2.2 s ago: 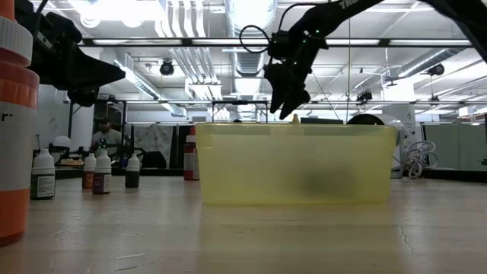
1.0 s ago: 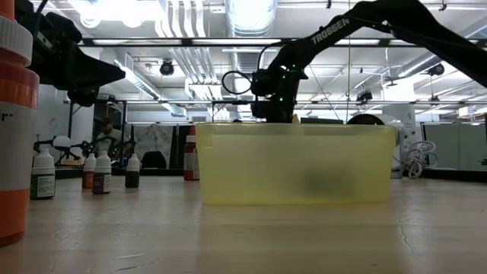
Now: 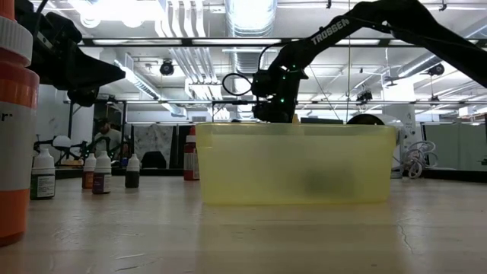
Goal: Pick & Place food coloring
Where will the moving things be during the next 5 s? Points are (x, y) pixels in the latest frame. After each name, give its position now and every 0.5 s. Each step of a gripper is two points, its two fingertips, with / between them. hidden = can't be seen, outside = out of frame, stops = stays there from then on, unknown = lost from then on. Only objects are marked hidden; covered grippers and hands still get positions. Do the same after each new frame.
yellow food coloring bottle: hidden hidden (261, 105) (246, 89) (253, 93) (261, 107) hidden hidden hidden hidden (270, 154)
robot's right gripper: (275, 152)/(278, 152) (272, 134)/(275, 134) (258, 96)/(260, 99) (244, 77)/(244, 82) (252, 75)/(251, 82) (256, 112)/(255, 116) (263, 139)/(262, 140) (264, 144)/(263, 145) (265, 144)/(263, 145) (263, 130)/(262, 132) (255, 85)/(255, 89)

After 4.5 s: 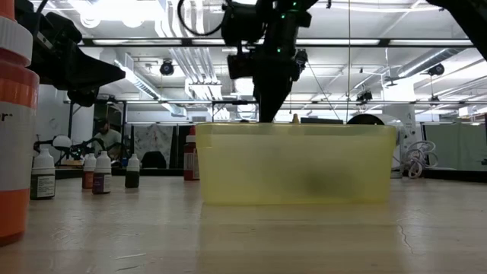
robot's right gripper: (263, 130)/(262, 132) (255, 85)/(255, 89) (245, 78)/(244, 82) (245, 61)/(245, 66) (265, 45)/(266, 54) (294, 38)/(293, 47) (321, 48)/(321, 48) (342, 43)/(342, 44) (359, 52)/(359, 53) (369, 54)/(368, 54) (369, 58)/(369, 58)

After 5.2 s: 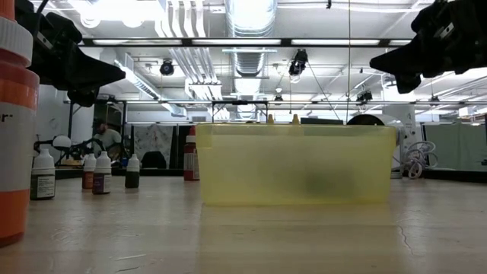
robot's right gripper: (370, 63)/(369, 63) (370, 70)/(370, 70) (373, 61)/(373, 62) (377, 64)/(377, 64) (381, 72)/(381, 72) (383, 68)/(382, 69) (387, 69)/(387, 69) stops

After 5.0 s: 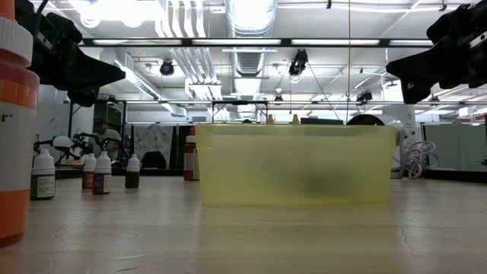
robot's left gripper: (123, 81)/(123, 81) (123, 80)/(123, 80) (124, 72)/(124, 72) (127, 23)/(127, 23) (141, 7)/outside (134, 22)/(130, 8) (125, 47)/(115, 34) (113, 85)/(101, 77) (113, 96)/(101, 89) (115, 104)/(101, 99) (104, 131)/(88, 128)

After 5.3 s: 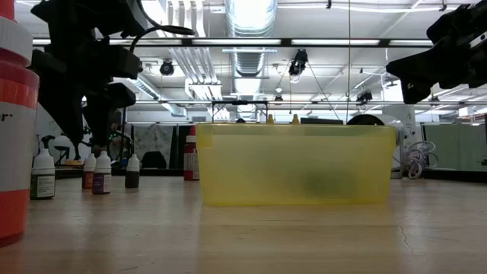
small orange dropper bottle: (90, 172) (90, 172) (89, 172) (89, 172) (92, 165) (129, 129) (177, 112) (212, 112) (229, 109) (245, 97) hidden
robot's left gripper: (106, 139)/(87, 137) (102, 153)/(83, 153) (103, 167)/(84, 168) (100, 169)/(89, 169) (97, 168)/(92, 169) (135, 124)/(131, 123) (183, 108)/(181, 106) (213, 115)/(211, 114) (228, 108)/(226, 107) (243, 101)/(242, 99) (253, 127)/(252, 125)

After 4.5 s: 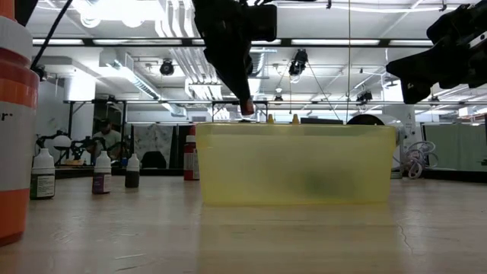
robot's left gripper: (243, 101)/(242, 99) (253, 127)/(252, 125) (264, 145)/(264, 144) (267, 161)/(267, 160) (266, 165)/(266, 165) (256, 165)/(256, 165) (264, 147)/(264, 147) (253, 142)/(253, 141) (255, 135)/(257, 134) (264, 149)/(268, 147) (259, 158)/(263, 157)

